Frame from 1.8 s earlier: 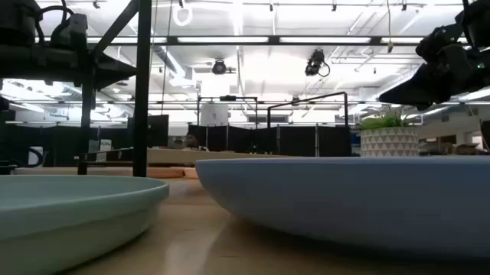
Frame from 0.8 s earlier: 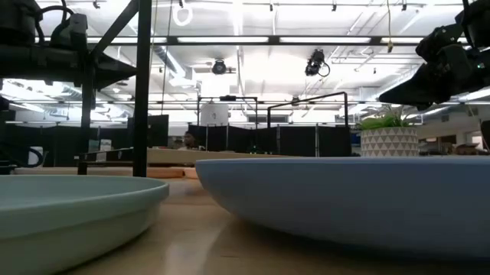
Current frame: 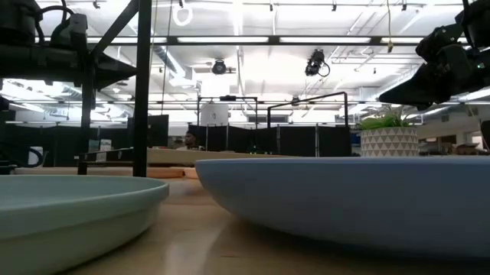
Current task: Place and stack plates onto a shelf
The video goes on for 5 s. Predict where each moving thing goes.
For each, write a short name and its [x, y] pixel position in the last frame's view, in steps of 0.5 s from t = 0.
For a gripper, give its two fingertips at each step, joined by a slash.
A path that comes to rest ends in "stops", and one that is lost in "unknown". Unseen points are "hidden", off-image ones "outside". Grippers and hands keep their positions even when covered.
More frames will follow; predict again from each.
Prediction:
robot's left gripper: [136, 71]/[136, 70] [135, 66]/[135, 64] [133, 48]/[132, 46] [131, 40]/[131, 38] stops
robot's right gripper: [380, 98]/[379, 100] [376, 84]/[376, 86] [378, 54]/[377, 58] [370, 97]/[370, 100] [370, 109]/[369, 111] [373, 92]/[372, 94] [404, 132]/[403, 133] [417, 150]/[413, 149] [420, 160]/[416, 158] [414, 160]/[416, 159] [424, 183]/[423, 179]

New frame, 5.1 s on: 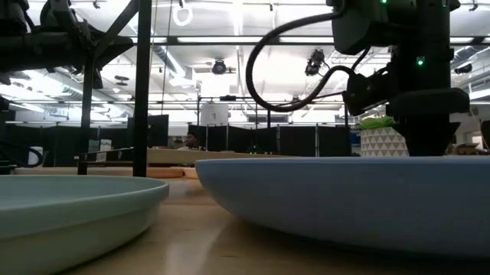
dark green plate: hidden hidden [390, 113] [286, 101] [291, 139] [291, 143] [292, 146] stops
robot's right gripper: [425, 184]/[423, 180] [440, 174]/[439, 174] [405, 96]/[405, 96] [333, 101]/[332, 101] [321, 142]/[320, 141] [320, 151]/[317, 149] [328, 123]/[320, 119] [440, 135]/[412, 138] outside/[478, 177] outside [465, 106]/[462, 107]

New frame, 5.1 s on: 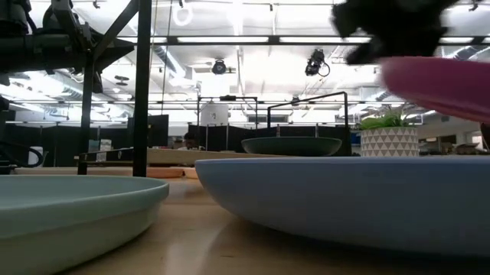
pink plate: [473, 92] [325, 100] [283, 112] [287, 129] [293, 139] stops
robot's right gripper: [422, 97]/[420, 98] [311, 97]/[311, 97] [271, 104]/[271, 104] [277, 122]/[276, 122] [277, 121]/[276, 121] [274, 108]/[272, 108] [246, 83]/[243, 84] [346, 109]/[334, 110] [432, 71]/[409, 72] outside outside

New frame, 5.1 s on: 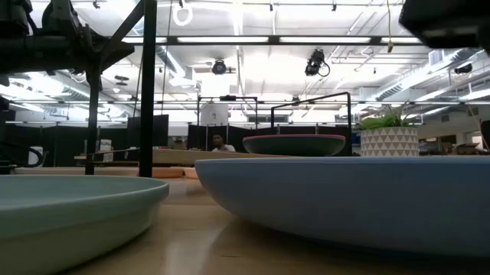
blue plate: [417, 203] [398, 147] [336, 43] [297, 76] [294, 110] [297, 132] stops
robot's right gripper: outside outside [426, 36]/[423, 36] [329, 71]/[328, 71] [314, 129]/[313, 129] [303, 126]/[301, 124] [319, 98]/[316, 98] [347, 135]/[341, 131] [300, 105]/[296, 104] [286, 94]/[286, 93] [293, 107]/[293, 105]

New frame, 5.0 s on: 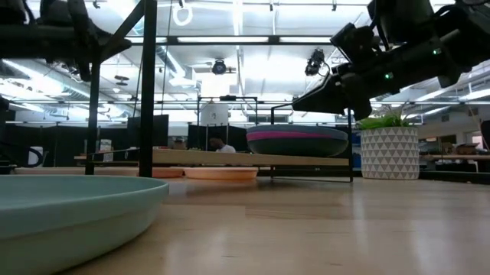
salmon orange plate: [152, 173] [152, 173] [152, 173] [152, 173] [152, 173] [166, 150] [183, 122] [202, 102] [208, 98] [208, 110] [203, 139]
robot's left gripper: [131, 43]/[131, 42] [142, 100]/[143, 100] [158, 130]/[162, 129] [162, 157]/[169, 156] [160, 169]/[164, 172] [157, 172]/[157, 172] [169, 116]/[169, 116] [180, 95]/[180, 95] [161, 87]/[160, 87] [173, 85]/[169, 85] [187, 79]/[181, 77]
robot's right gripper: [293, 107]/[293, 105] [289, 98]/[289, 97] [289, 97]/[289, 96] [290, 102]/[290, 101] [290, 101]/[289, 100] [290, 101]/[290, 100] [298, 103]/[299, 102] [305, 103]/[306, 101] [308, 100]/[309, 97] stops

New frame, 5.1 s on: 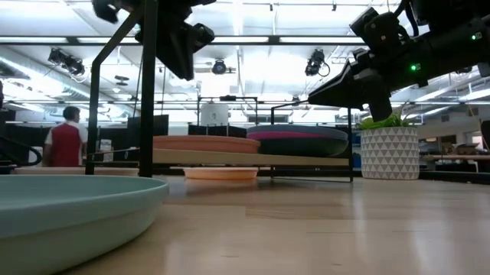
robot's left gripper: [193, 80]/[188, 79] [191, 120]/[190, 120] [172, 142]/[174, 142] [174, 140]/[175, 140] [177, 154]/[178, 154] [177, 156]/[178, 156] [171, 145]/[171, 146] [127, 159]/[127, 159] [129, 166]/[124, 170] [130, 173]/[124, 177] [130, 164]/[130, 165]

